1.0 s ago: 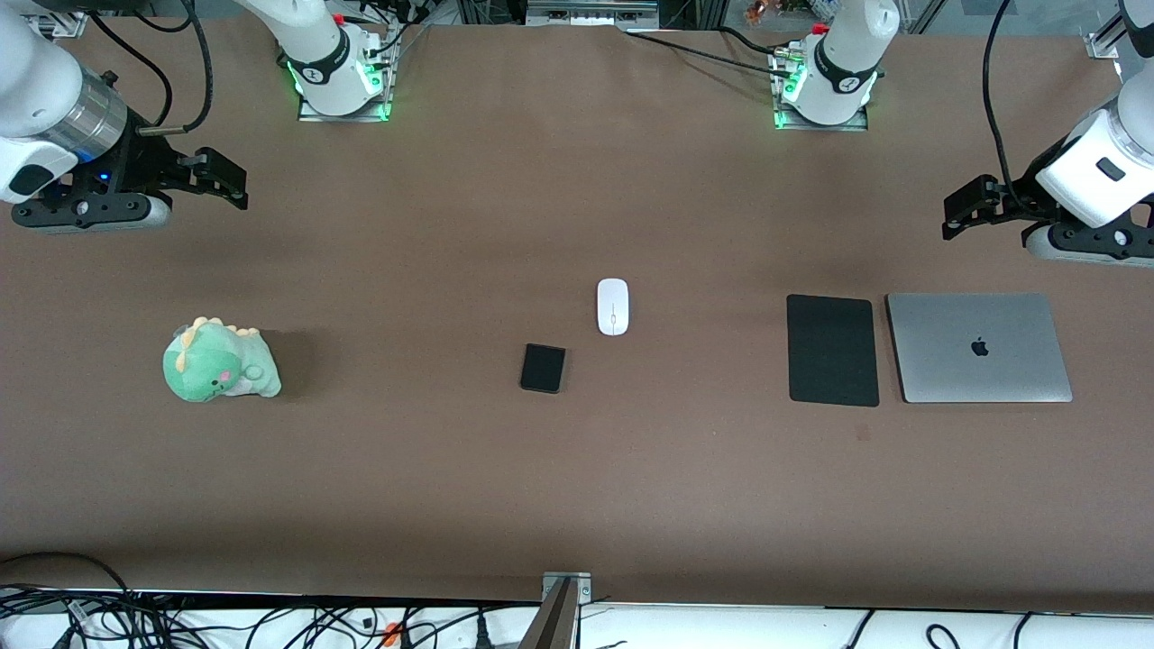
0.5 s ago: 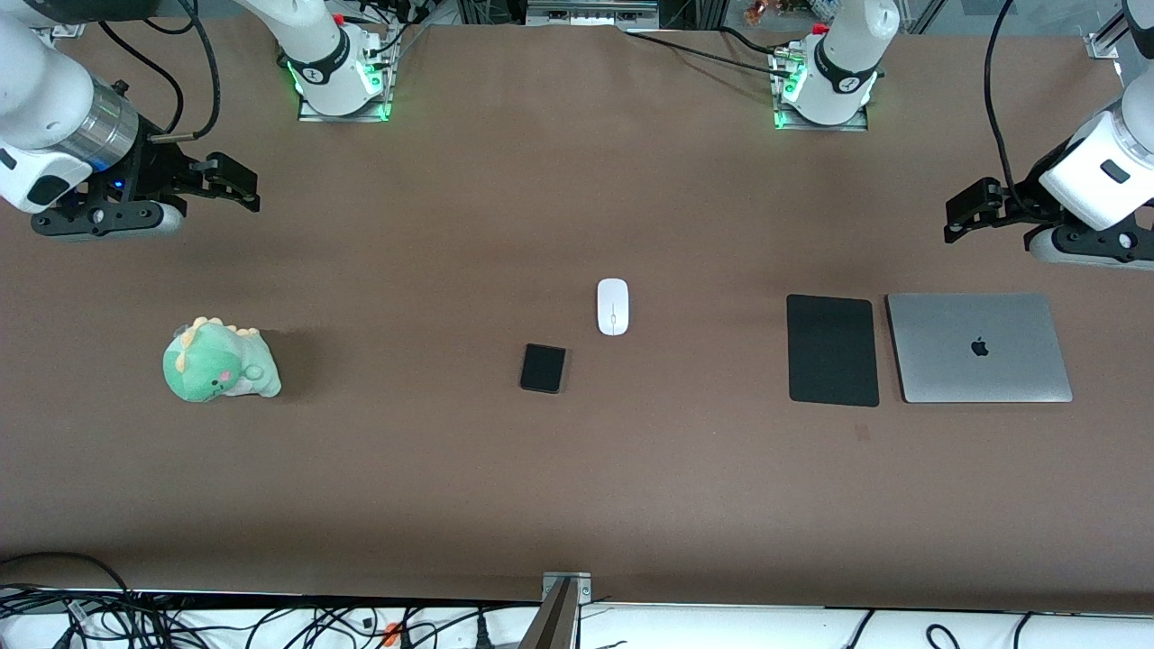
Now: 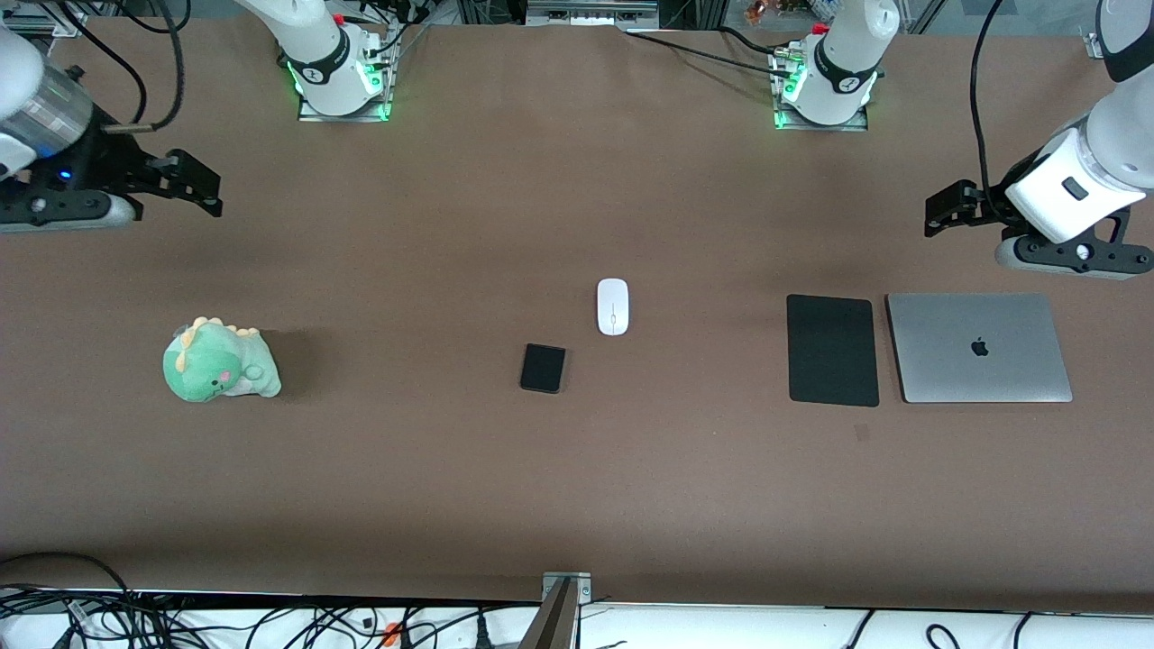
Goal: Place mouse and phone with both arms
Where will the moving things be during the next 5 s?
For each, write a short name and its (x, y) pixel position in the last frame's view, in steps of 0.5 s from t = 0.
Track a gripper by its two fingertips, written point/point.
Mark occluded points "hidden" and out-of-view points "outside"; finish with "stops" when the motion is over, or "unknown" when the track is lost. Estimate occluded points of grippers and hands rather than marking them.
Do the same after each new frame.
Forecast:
white computer mouse: (613, 306) (613, 306) (613, 306) hidden hidden hidden hidden hidden (847, 362) (842, 359) (837, 355)
robot's left gripper: (930, 230)/(1001, 238) (875, 236)/(941, 250) (665, 308)/(721, 316) (597, 322)/(645, 327) (594, 308)/(639, 314) (593, 314)/(637, 319) (589, 307)/(617, 311) (653, 344)/(684, 346) (831, 380)/(862, 382) (820, 362)/(849, 365) (826, 366)/(875, 371)
robot's right gripper: (146, 215)/(218, 212) (124, 213)/(199, 211) (115, 216)/(192, 210) (153, 230)/(224, 222) (187, 239)/(256, 228) (203, 240)/(270, 228) (214, 240)/(281, 228) (277, 265)/(340, 257) (396, 303)/(451, 308) (496, 321)/(543, 332) (523, 342)/(567, 352)

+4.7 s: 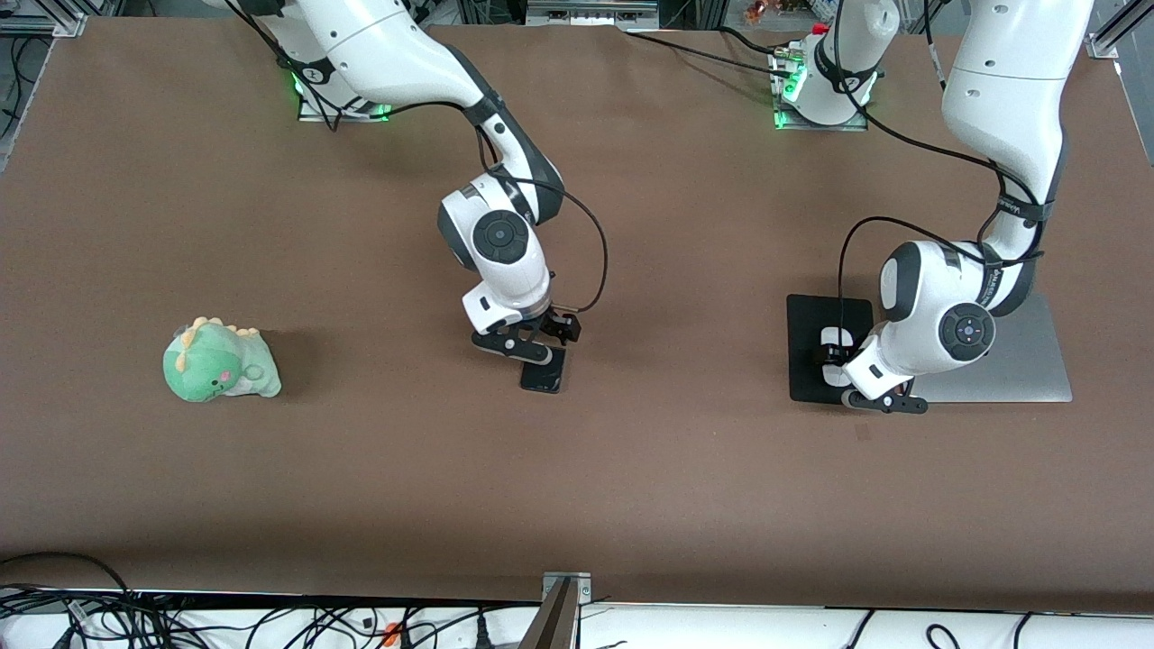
small black phone: (543, 368) (543, 368) (543, 368) (537, 370) (488, 381) (392, 393) (342, 390) stops
robot's left gripper: (819, 360)/(862, 365) (851, 357)/(906, 364) (907, 322)/(976, 335) (931, 267)/(1005, 281) (942, 275)/(1016, 287) (958, 239)/(1031, 247) stops
robot's right gripper: (516, 329)/(562, 340) (519, 350)/(564, 358) (522, 361)/(567, 366) (527, 364)/(564, 368) (477, 380)/(517, 382) (360, 400)/(402, 394) (315, 388)/(354, 382) (319, 382)/(358, 378) (315, 377)/(362, 372) (264, 336)/(320, 330) (161, 226)/(228, 218)

